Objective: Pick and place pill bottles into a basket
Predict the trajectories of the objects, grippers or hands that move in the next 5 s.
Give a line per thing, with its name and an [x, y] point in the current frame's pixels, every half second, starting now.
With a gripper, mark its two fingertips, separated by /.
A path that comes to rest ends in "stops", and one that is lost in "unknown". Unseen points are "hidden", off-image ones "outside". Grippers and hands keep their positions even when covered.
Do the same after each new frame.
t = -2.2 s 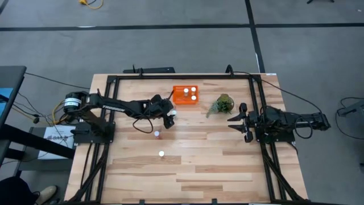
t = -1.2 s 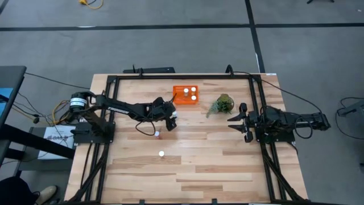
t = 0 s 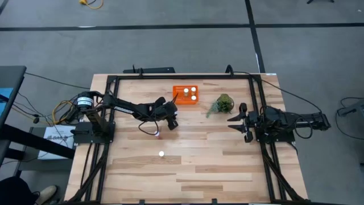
white-capped pill bottle: [174, 114] [176, 103] [178, 92] stops
robot's left gripper: [175, 110]/[177, 114] [177, 97]/[179, 100] [180, 90]/[182, 93] [179, 88]/[181, 91] [179, 90]/[182, 93] [180, 89]/[182, 93] [180, 87]/[184, 92] [171, 105]/[173, 112] [156, 129]/[158, 136] [153, 130]/[155, 137] [154, 131]/[156, 138]

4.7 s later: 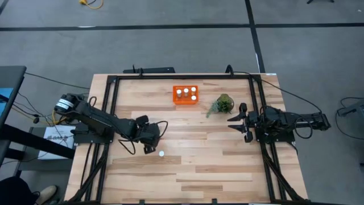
pink pill bottle with white cap: hidden hidden hidden hidden [175, 102] [181, 95] hidden hidden hidden hidden hidden
robot's left gripper: [153, 131]/[154, 138] [156, 130]/[158, 137] [158, 130]/[159, 136] [160, 127]/[161, 131] [178, 98]/[180, 101] [179, 90]/[180, 94] [186, 92]/[188, 96] [187, 95]/[188, 98] [185, 95]/[186, 98] [186, 95]/[187, 98] [187, 95]/[189, 100]

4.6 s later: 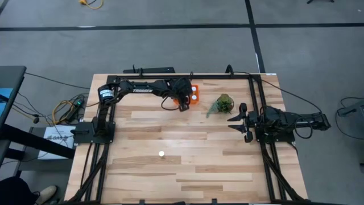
robot's left gripper: [187, 96]/[188, 99] [187, 95]/[189, 101] [185, 89]/[186, 97] [168, 130]/[169, 138] [163, 146]/[165, 154] [162, 150]/[163, 160] [162, 149]/[163, 158] [162, 146]/[164, 156] [164, 152]/[165, 158] [166, 147]/[167, 152] [176, 128]/[177, 132]

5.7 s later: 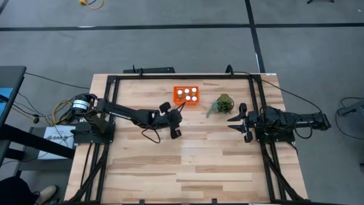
white-capped pill bottle: hidden hidden [175, 102] [178, 94] [180, 96] [180, 96] hidden hidden hidden hidden [180, 99]
robot's left gripper: [180, 117]/[181, 120] [180, 115]/[181, 118] [177, 100]/[179, 103] [181, 92]/[182, 95] [183, 94]/[184, 97] [180, 94]/[182, 97] [183, 95]/[184, 98] [183, 96]/[184, 99] [182, 95]/[184, 100] [181, 94]/[182, 101] [162, 112]/[161, 119]

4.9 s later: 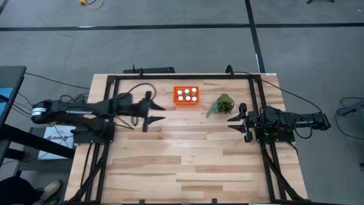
robot's left gripper: [167, 109]/[166, 116] [149, 125]/[146, 132] [144, 132]/[141, 139] [144, 132]/[141, 139] [142, 133]/[139, 140] [141, 128]/[138, 135] [143, 123]/[142, 129] stops

